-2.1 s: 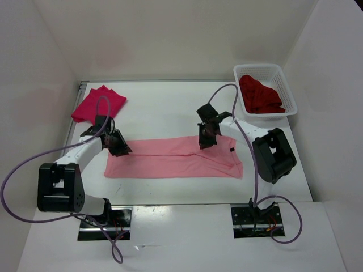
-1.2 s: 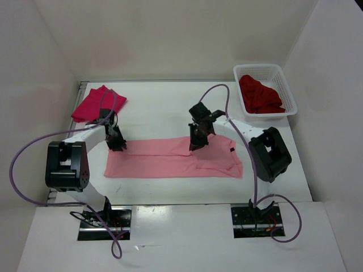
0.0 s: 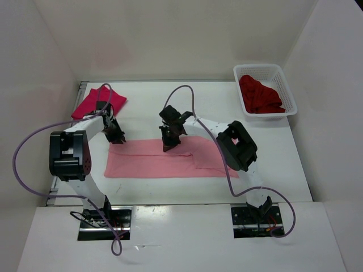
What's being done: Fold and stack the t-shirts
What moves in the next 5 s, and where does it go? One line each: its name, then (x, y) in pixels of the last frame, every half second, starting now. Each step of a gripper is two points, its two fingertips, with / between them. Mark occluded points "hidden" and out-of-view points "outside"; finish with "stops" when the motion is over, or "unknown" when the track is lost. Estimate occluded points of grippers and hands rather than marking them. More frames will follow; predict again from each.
pink t-shirt: (176, 158) (176, 158) (176, 158) (176, 158) (178, 152) (179, 152) (178, 153) (178, 153) (174, 144) (169, 134) (164, 125)
robot's left gripper: (123, 142)/(125, 141) (123, 143)/(125, 142) (120, 145)/(122, 144) (112, 143)/(115, 141) (111, 143)/(114, 142) (126, 132)/(129, 130) (135, 142)/(137, 140) (128, 144)/(130, 142) (132, 123)/(133, 122) (140, 130)/(142, 129) (139, 129)/(139, 128)
robot's right gripper: (164, 150)/(164, 150) (164, 159)/(164, 159) (162, 156)/(162, 156) (163, 142)/(163, 142) (174, 133)/(174, 133) (175, 132)/(175, 132) (214, 144)/(214, 144) (219, 149)/(219, 149) (221, 148)/(221, 148) (201, 115)/(201, 115) (174, 104)/(180, 105)

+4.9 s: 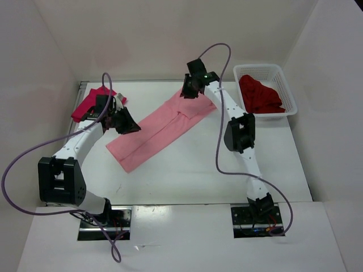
pink t-shirt: (164, 125) (164, 125) (164, 125) (173, 132) (188, 145) (184, 142) (179, 138) (175, 135) stops
robot's left gripper: (139, 130)/(140, 129) (139, 129)/(139, 129) (143, 130)/(143, 130) (156, 122)/(163, 120) (169, 113)/(176, 111) (184, 110)/(184, 110) (152, 107)/(162, 100) (149, 146)/(149, 146) (145, 184)/(151, 180) (154, 185)/(159, 181) (156, 184)/(157, 183)
robot's right gripper: (181, 96)/(183, 97) (163, 145)/(171, 147) (163, 146)/(163, 146) (189, 154)/(189, 154) (205, 161)/(208, 162) (204, 156)/(208, 157) (202, 154)/(208, 156) (195, 174)/(199, 176) (194, 180)/(200, 182) (195, 182)/(198, 184) (193, 185)/(193, 185)

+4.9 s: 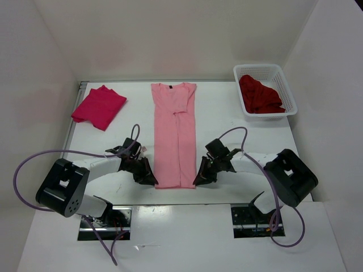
pink t-shirt: (175, 135) (174, 132) (174, 129) (174, 123) stops
robot's left gripper: (156, 184)/(157, 183) (153, 193)/(153, 193) (155, 148)/(155, 148) (153, 127)/(153, 127) (150, 124)/(154, 119) (169, 146)/(171, 144) (166, 154)/(168, 152) (160, 157)/(163, 155) (149, 153)/(153, 150) (153, 157)/(156, 154) (154, 156)/(154, 156)
robot's right gripper: (194, 184)/(194, 184) (193, 192)/(193, 192) (198, 147)/(198, 147) (195, 125)/(195, 125) (192, 122)/(196, 124) (183, 130)/(183, 130) (177, 135)/(177, 135) (172, 107)/(172, 107) (187, 132)/(187, 132) (193, 152)/(197, 154) (194, 154)/(194, 154)

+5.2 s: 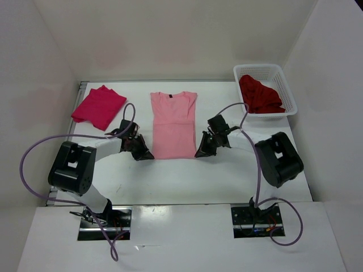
pink t-shirt: (174, 125) (177, 139) (178, 133) (178, 130) (177, 130) (177, 131) (176, 132) (176, 132) (182, 132) (157, 105) (120, 85)
robot's left gripper: (153, 158)/(153, 158) (151, 158)/(151, 158) (157, 118)/(157, 118) (153, 109)/(157, 106) (167, 134)/(171, 132) (164, 145)/(169, 142) (147, 137)/(156, 129) (152, 136)/(160, 129) (165, 129)/(165, 129) (166, 88)/(166, 88) (86, 111)/(90, 96)
robot's right gripper: (196, 156)/(196, 156) (200, 159)/(200, 159) (198, 118)/(198, 118) (197, 106)/(198, 107) (185, 138)/(185, 138) (188, 149)/(188, 149) (189, 142)/(189, 142) (190, 144)/(190, 144) (205, 118)/(209, 121) (210, 126)/(215, 129) (210, 131)/(214, 134)

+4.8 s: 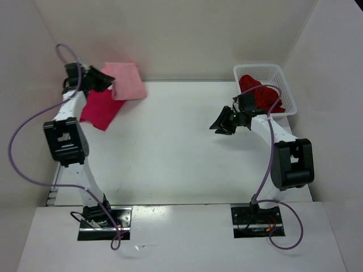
pink t-shirt: (125, 82) (115, 89) (108, 93) stops
dark red t-shirt: (259, 97) (259, 97) (259, 97) (259, 97) (259, 96) (255, 92) (227, 80) (169, 137) (180, 144) (183, 144) (184, 144)
robot's left gripper: (113, 82)/(115, 78) (98, 125)/(102, 109) (150, 140)/(159, 133) (166, 147)/(173, 144) (166, 149)/(174, 145) (163, 135)/(172, 130) (145, 121)/(154, 114) (122, 120)/(129, 111) (127, 136)/(137, 128) (138, 144)/(147, 137) (148, 135)/(148, 135)
robot's right gripper: (211, 128)/(215, 131) (211, 132)/(212, 133) (229, 88)/(229, 88) (253, 92)/(260, 97) (259, 89)/(259, 89) (261, 73)/(261, 73) (221, 10)/(221, 10) (199, 78)/(199, 78) (216, 115)/(222, 119) (213, 122)/(215, 123) (208, 121)/(215, 123)

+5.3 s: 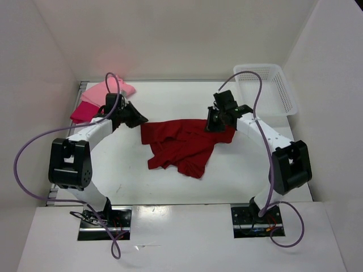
dark red t-shirt: (184, 144) (184, 144) (184, 144) (184, 144) (167, 123) (157, 109) (147, 113) (156, 135) (160, 135) stops
robot's left gripper: (147, 120)/(147, 120) (144, 126)/(150, 120) (141, 141)/(149, 135) (151, 139)/(151, 139) (124, 89)/(124, 89) (93, 46)/(93, 46) (77, 26)/(77, 26) (130, 84)/(130, 84) (137, 65)/(140, 61) (119, 107)/(128, 100) (112, 143)/(119, 133)
robot's right gripper: (205, 131)/(205, 131) (188, 131)/(196, 131) (187, 132)/(196, 131) (192, 137)/(192, 137) (190, 94)/(190, 94) (232, 87)/(232, 87) (229, 90)/(229, 90) (222, 124)/(222, 124) (223, 121)/(223, 121) (224, 121)/(224, 121) (219, 127)/(226, 130)

